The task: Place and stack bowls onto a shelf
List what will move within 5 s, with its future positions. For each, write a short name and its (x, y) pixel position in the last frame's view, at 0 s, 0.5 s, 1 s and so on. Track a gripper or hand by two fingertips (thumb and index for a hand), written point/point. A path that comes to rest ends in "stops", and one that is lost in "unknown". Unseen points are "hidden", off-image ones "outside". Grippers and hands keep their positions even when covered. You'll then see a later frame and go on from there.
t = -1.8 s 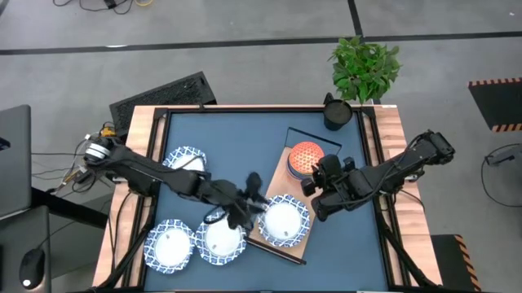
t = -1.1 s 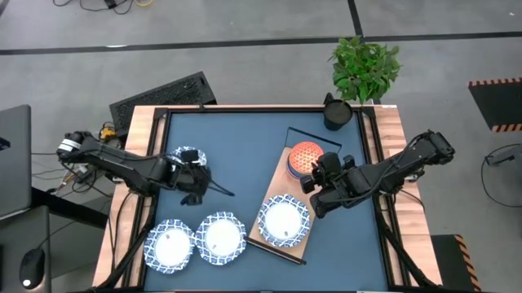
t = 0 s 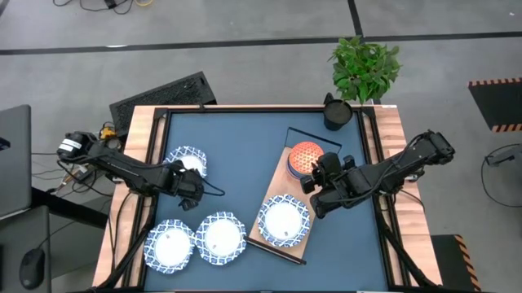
blue and white patterned plate: (184, 167) (196, 166) (225, 164) (252, 175) (277, 202) (284, 214) stops
robot's left gripper: (190, 183)/(193, 189) (198, 186)/(198, 187) (224, 182)/(224, 182) (244, 194)/(244, 194) (262, 220)/(262, 220) (269, 231)/(269, 231) (269, 234)/(268, 235) (274, 230)/(269, 235) (274, 226)/(268, 233) (259, 212)/(254, 220) (239, 212)/(235, 220)
robot's right gripper: (312, 163)/(316, 161) (312, 163)/(316, 161) (311, 163)/(316, 161) (312, 162)/(316, 160) (322, 155)/(326, 154) (322, 156)/(327, 154) (322, 156)/(326, 154) (321, 157)/(326, 156) (303, 188)/(306, 185) (292, 213)/(293, 209) (291, 212)/(293, 208)

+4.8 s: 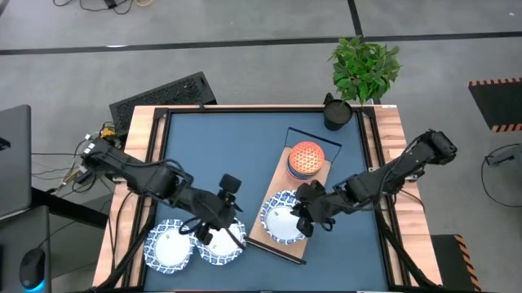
robot's left gripper: (243, 213)/(238, 222) (239, 212)/(234, 220) (249, 219)/(244, 226) (260, 221)/(257, 225) (262, 226)/(262, 226) (265, 230)/(265, 230) (269, 230)/(269, 230) (269, 222)/(269, 222) (227, 204)/(226, 206) (202, 205)/(200, 215) (207, 195)/(209, 208)
robot's right gripper: (291, 213)/(292, 209) (296, 206)/(299, 203) (294, 206)/(296, 203) (293, 209)/(295, 205) (293, 208)/(295, 205) (293, 206)/(295, 203) (292, 206)/(294, 203) (288, 229)/(289, 227) (290, 226)/(290, 224) stops

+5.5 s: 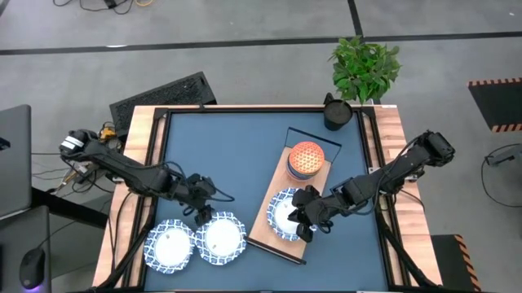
blue and white patterned plate: (221, 238) (221, 238) (222, 230) (221, 215) (227, 190) (247, 184) (270, 190) (282, 197) (288, 203) (287, 211) (290, 215)
robot's left gripper: (212, 200)/(215, 211) (212, 213)/(214, 225) (211, 215)/(212, 216) (209, 204)/(209, 204) (213, 178)/(213, 178) (230, 159)/(230, 159) (259, 174)/(259, 174) (273, 184)/(273, 184) (276, 188)/(276, 188) (279, 188)/(280, 192) (285, 191)/(286, 198)
robot's right gripper: (289, 221)/(289, 218) (289, 221)/(289, 218) (289, 221)/(289, 218) (289, 220)/(289, 218) (289, 216)/(290, 214) (298, 204)/(299, 201) (316, 185)/(318, 183) stops

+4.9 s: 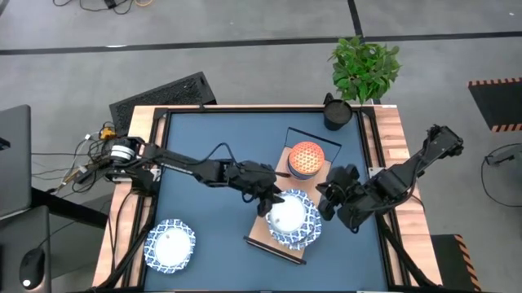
blue and white patterned plate: (170, 246) (170, 246) (170, 246) (170, 246) (170, 246) (170, 246) (170, 246) (170, 246) (174, 243) (197, 233) (212, 214)
robot's left gripper: (284, 194)/(285, 200) (287, 192)/(287, 200) (266, 179)/(266, 188) (235, 174)/(235, 183) (234, 190)/(232, 199) (215, 188)/(215, 197) (195, 207)/(195, 216) (185, 222)/(183, 230) (180, 225)/(180, 226) (194, 215)/(194, 215) (204, 196)/(204, 196)
robot's right gripper: (316, 188)/(317, 186) (312, 191)/(314, 189) (306, 196)/(309, 192) (297, 205)/(302, 196) (265, 218)/(266, 209) (267, 219)/(269, 211) (269, 222)/(271, 213) (270, 221)/(272, 213) (270, 221)/(272, 213) (273, 225)/(274, 216) (284, 227)/(284, 217)

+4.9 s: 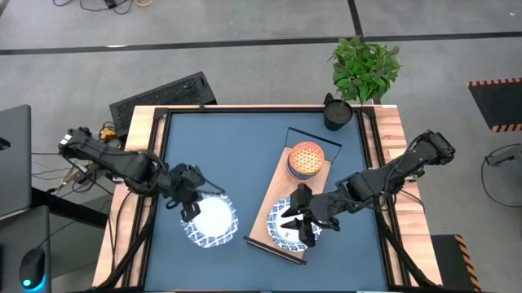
blue and white patterned plate: (210, 220) (231, 176) (267, 198) (276, 204) (286, 211) (294, 217) (293, 217) (292, 218) (290, 220) stops
robot's left gripper: (203, 199)/(203, 199) (216, 157)/(216, 157) (253, 177)/(254, 177) (279, 191)/(279, 191) (284, 193)/(284, 193) (285, 197)/(286, 200) (279, 197)/(282, 206) (272, 197)/(274, 206) (271, 197)/(273, 207) (271, 196)/(272, 205) (256, 169)/(257, 178)
robot's right gripper: (281, 227)/(282, 218) (292, 221)/(293, 210) (304, 209)/(307, 200) (326, 193)/(332, 187) (326, 192)/(333, 186) (326, 192)/(333, 186) (313, 194)/(319, 187) (291, 189)/(297, 182) (286, 186)/(293, 179) (286, 190)/(292, 183) (288, 183)/(293, 174)

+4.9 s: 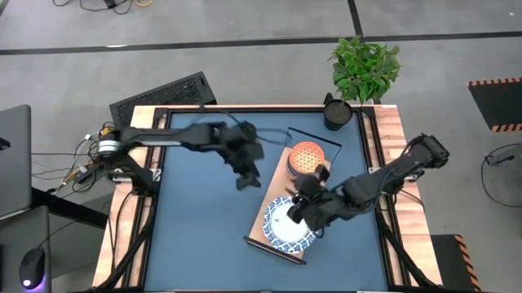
human hand: outside outside outside outside outside outside outside (3, 278)/(25, 265) (10, 276)/(21, 259) (14, 275)/(20, 256) (15, 275)/(22, 256)
robot's left gripper: (260, 179)/(261, 187) (205, 116)/(207, 132) (200, 140)/(199, 153) (208, 161)/(206, 172) (202, 166)/(199, 176) (206, 172)/(204, 181) stops
robot's right gripper: (286, 188)/(292, 180) (312, 157)/(317, 146) (327, 148)/(330, 139) (337, 148)/(338, 141) (339, 147)/(341, 141) (329, 153)/(332, 148) stops

